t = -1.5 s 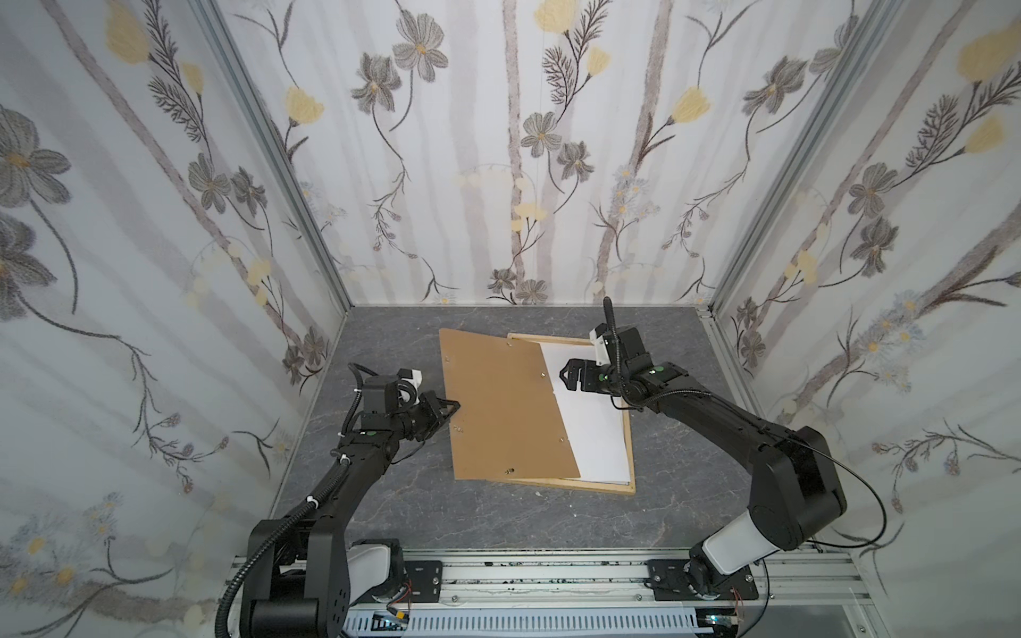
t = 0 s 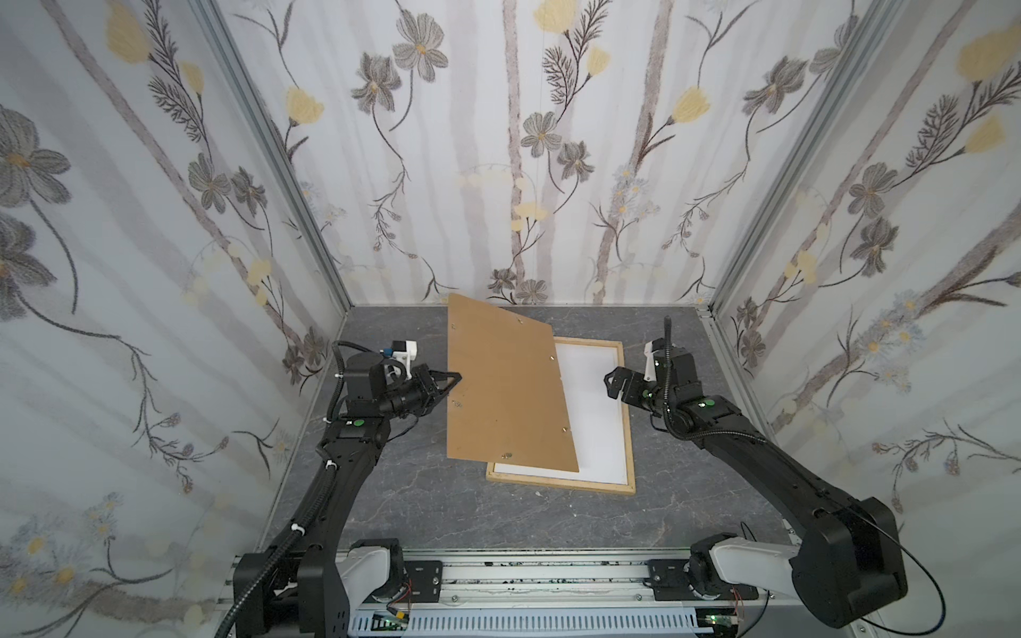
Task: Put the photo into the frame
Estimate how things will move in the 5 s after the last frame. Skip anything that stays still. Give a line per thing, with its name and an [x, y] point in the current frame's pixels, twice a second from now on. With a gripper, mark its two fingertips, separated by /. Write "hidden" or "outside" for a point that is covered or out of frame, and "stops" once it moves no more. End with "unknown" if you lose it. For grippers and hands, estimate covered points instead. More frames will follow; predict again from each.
brown backing board: [507, 384] [525, 388] [543, 391] [557, 395] [559, 399] stops
robot's left gripper: [460, 375]/[460, 375] [493, 383]/[493, 382] [505, 375]/[505, 374] [509, 382]/[509, 382] [510, 391]/[510, 390] [512, 394]/[512, 393] stops
robot's right gripper: [605, 378]/[639, 390] [632, 373]/[664, 386] [624, 386]/[653, 398] stops

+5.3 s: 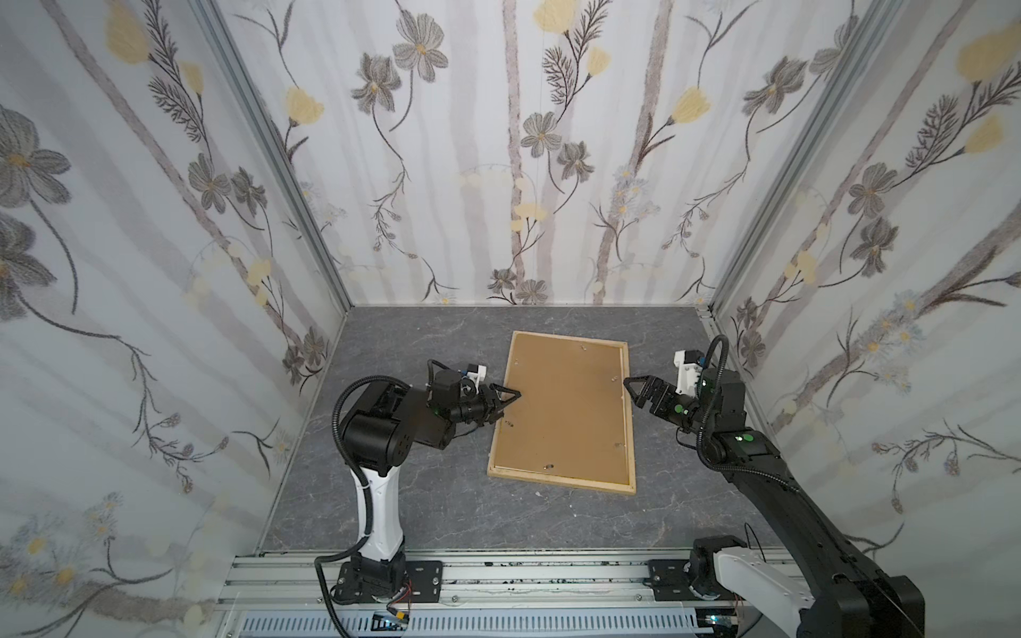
robot's left gripper: [513, 402]/[519, 393] [515, 398]/[527, 387] [516, 401]/[535, 388] [513, 394]/[541, 382] [510, 381]/[542, 373] [495, 391]/[528, 383] [495, 406]/[521, 394] [492, 428]/[513, 416] [488, 426]/[513, 411] [484, 434]/[499, 425] [485, 431]/[496, 423]
robot's right gripper: [626, 381]/[652, 393] [626, 382]/[652, 394] [627, 382]/[653, 394] [627, 383]/[653, 395] [628, 383]/[654, 395] [625, 390]/[653, 404] [601, 429]/[630, 442] [593, 423]/[623, 434] [602, 410]/[636, 419] [571, 426]/[597, 424] [512, 457]/[536, 441]

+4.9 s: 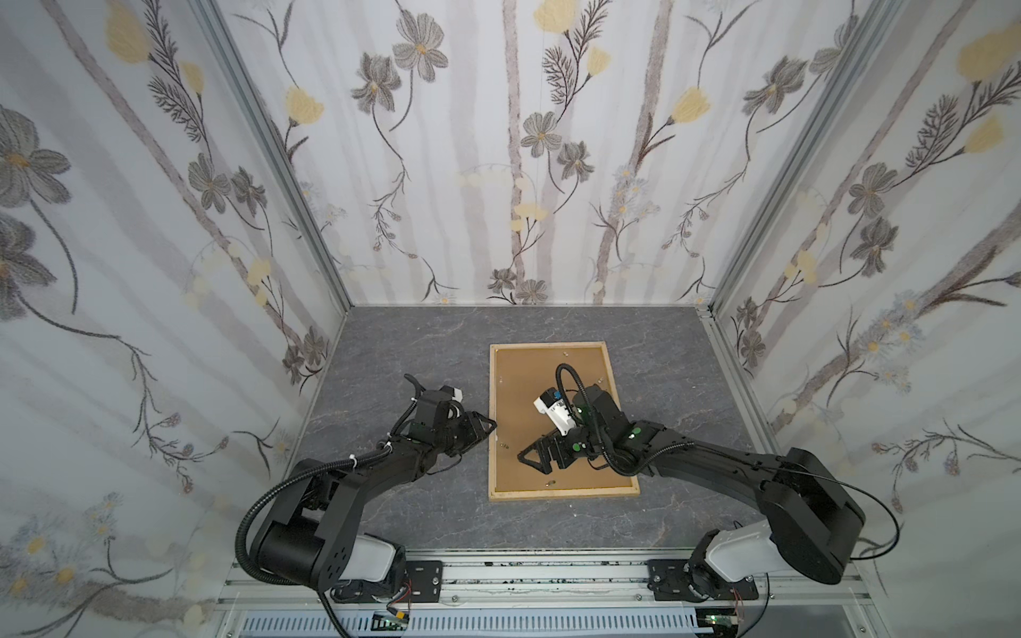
robot's right gripper: [520, 457]/[543, 442] [493, 462]/[518, 444] [487, 460]/[513, 443] [480, 462]/[505, 446] [476, 461]/[501, 446] [477, 460]/[501, 447] [479, 465]/[503, 450] [474, 457]/[499, 446] stops

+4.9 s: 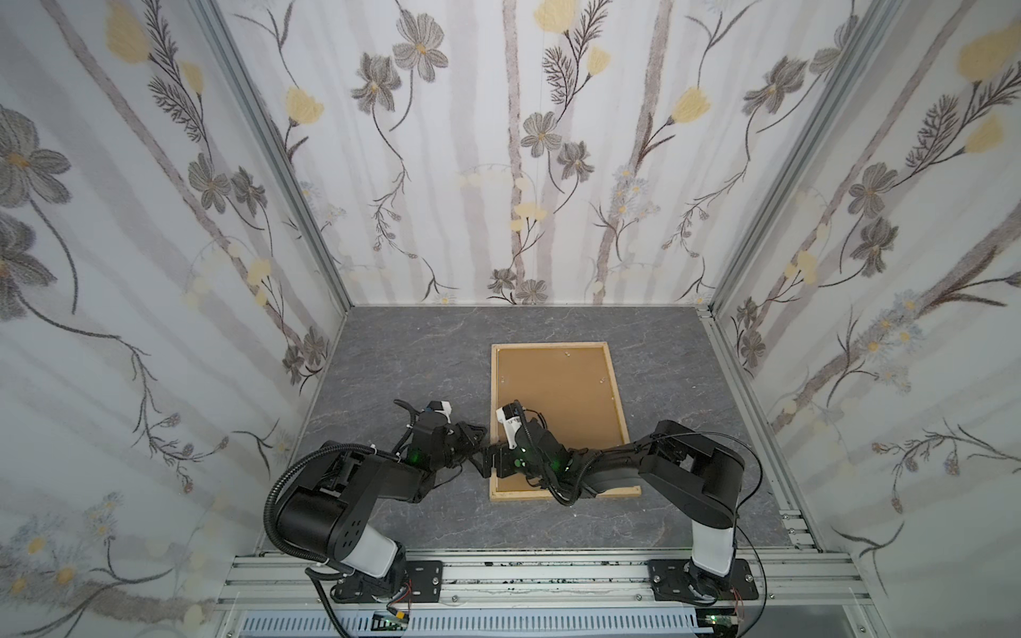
brown backing board: [557, 415] [557, 415] [557, 415] [557, 415] [556, 427] [555, 440] [555, 440] [556, 433] stops
wooden picture frame: [557, 415] [557, 415] [557, 415] [557, 415] [556, 427] [555, 440] [555, 440] [556, 433] stops
robot's left gripper: [484, 434]/[487, 431] [485, 421]/[492, 414] [486, 393]/[500, 383] [492, 388]/[499, 384] [487, 401]/[491, 399] [474, 411]/[489, 403] [476, 400]/[485, 394] [483, 386]/[487, 383] stops
robot's right gripper: [469, 452]/[498, 445] [474, 436]/[502, 424] [530, 406]/[558, 400] [555, 413]/[584, 409] [556, 415]/[585, 411] [541, 412]/[570, 407] [489, 418]/[514, 408] [476, 421]/[501, 412] [475, 406]/[501, 398] [468, 408]/[494, 400] [468, 401]/[494, 397]

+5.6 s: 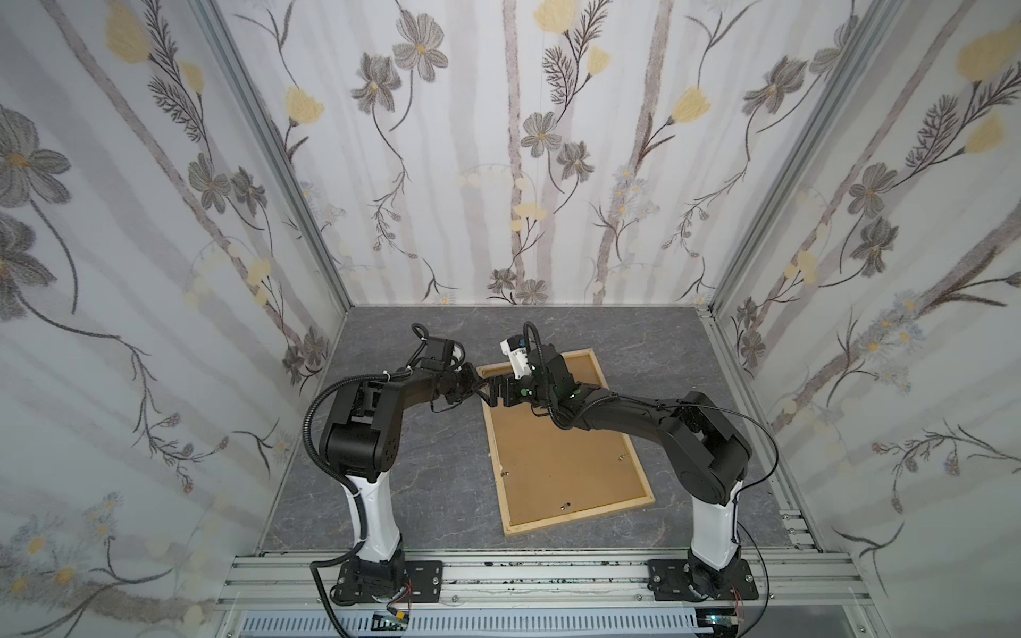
robot's right gripper: [474, 386]/[500, 380] [466, 398]/[490, 386] [469, 407]/[493, 394] [464, 409]/[487, 394] [464, 415]/[487, 399] [465, 402]/[489, 387] [466, 407]/[490, 393] stops

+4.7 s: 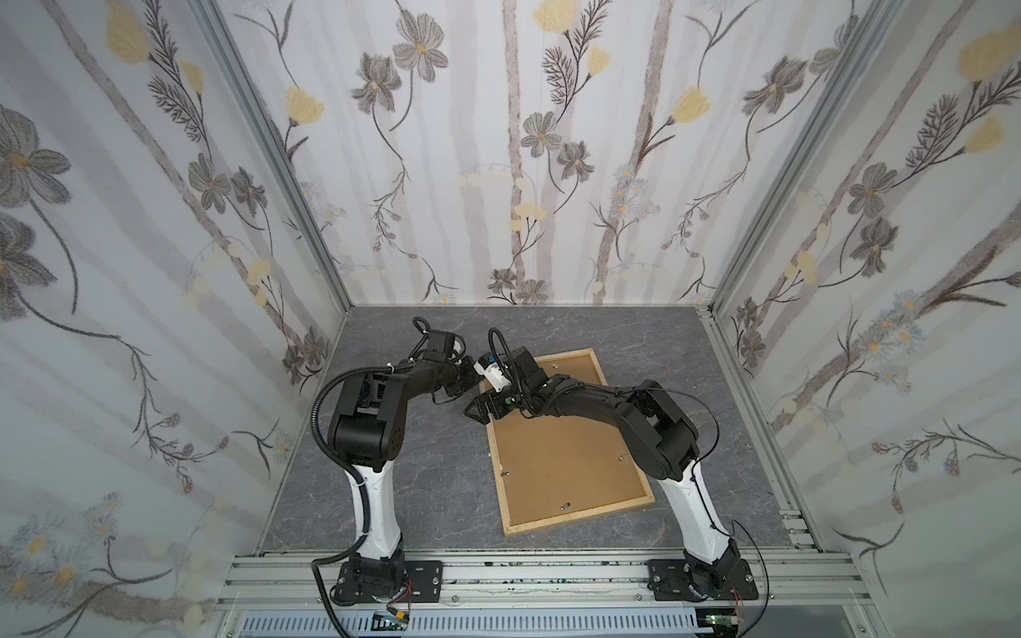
robot's left gripper: [479, 379]/[483, 376] [477, 381]/[485, 375] [465, 377]/[485, 363] [471, 450]/[494, 434] [481, 446]/[501, 429] [473, 421]/[495, 404] [470, 449]/[492, 438] [484, 515]/[500, 509] [498, 510]/[510, 505] stops
robot's right gripper: [465, 413]/[489, 398] [466, 407]/[490, 392] [541, 387]/[571, 381] [610, 427]/[642, 438] [590, 439]/[619, 448] [580, 430]/[609, 440] [566, 432]/[594, 423] [535, 502]/[544, 466] [528, 511]/[536, 474] [521, 518]/[528, 480] [521, 526]/[526, 488]

